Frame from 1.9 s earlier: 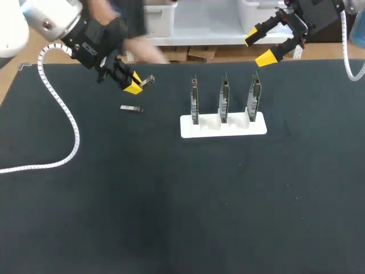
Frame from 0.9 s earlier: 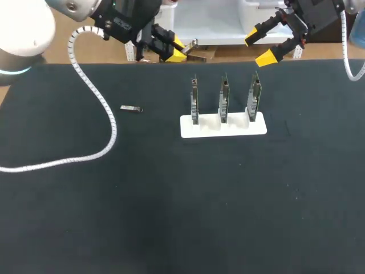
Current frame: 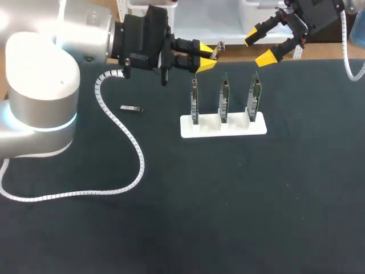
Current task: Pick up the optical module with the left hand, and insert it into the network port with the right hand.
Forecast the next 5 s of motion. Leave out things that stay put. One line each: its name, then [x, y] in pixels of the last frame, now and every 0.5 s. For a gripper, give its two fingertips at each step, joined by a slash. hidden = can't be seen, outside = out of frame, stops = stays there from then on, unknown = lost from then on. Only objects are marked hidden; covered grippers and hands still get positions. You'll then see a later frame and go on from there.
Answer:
silver optical module: [216, 53] [216, 53] [223, 54] [229, 56] [236, 57] [230, 55] [232, 54] [235, 55] [237, 58] stops
robot's left gripper: [213, 56]/[214, 61] [213, 56]/[213, 62] [222, 59]/[223, 64] [233, 58]/[234, 63] [235, 63]/[237, 68] [227, 65]/[228, 68] [233, 65]/[234, 68] [237, 61]/[237, 65] [237, 65]/[238, 69] stops

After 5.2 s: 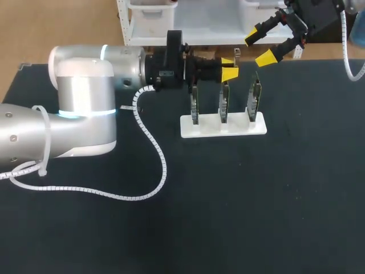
robot's right gripper: [257, 62]/[246, 43] [255, 61]/[243, 41] [249, 62]/[237, 41] [236, 63]/[223, 39] [239, 59]/[227, 37] [237, 63]/[227, 42] [236, 63]/[226, 43] [236, 64]/[225, 44] [235, 63]/[225, 44] [231, 57]/[227, 50] [231, 55]/[229, 52]

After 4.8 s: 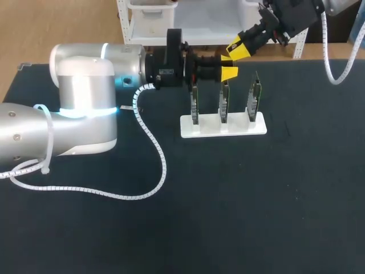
silver optical module: [234, 58] [234, 57] [234, 57] [234, 57] [234, 58] [230, 64] [227, 70] [227, 71] stops
robot's left gripper: [236, 65]/[236, 70] [236, 57]/[238, 79] [233, 58]/[235, 80] [223, 56]/[224, 76] [205, 55]/[208, 76] stops
robot's right gripper: [231, 55]/[229, 52] [230, 55]/[229, 51] [230, 55]/[229, 51] [230, 55]/[229, 51] [230, 55]/[229, 51] [229, 55]/[228, 51] [223, 69]/[222, 66] stops

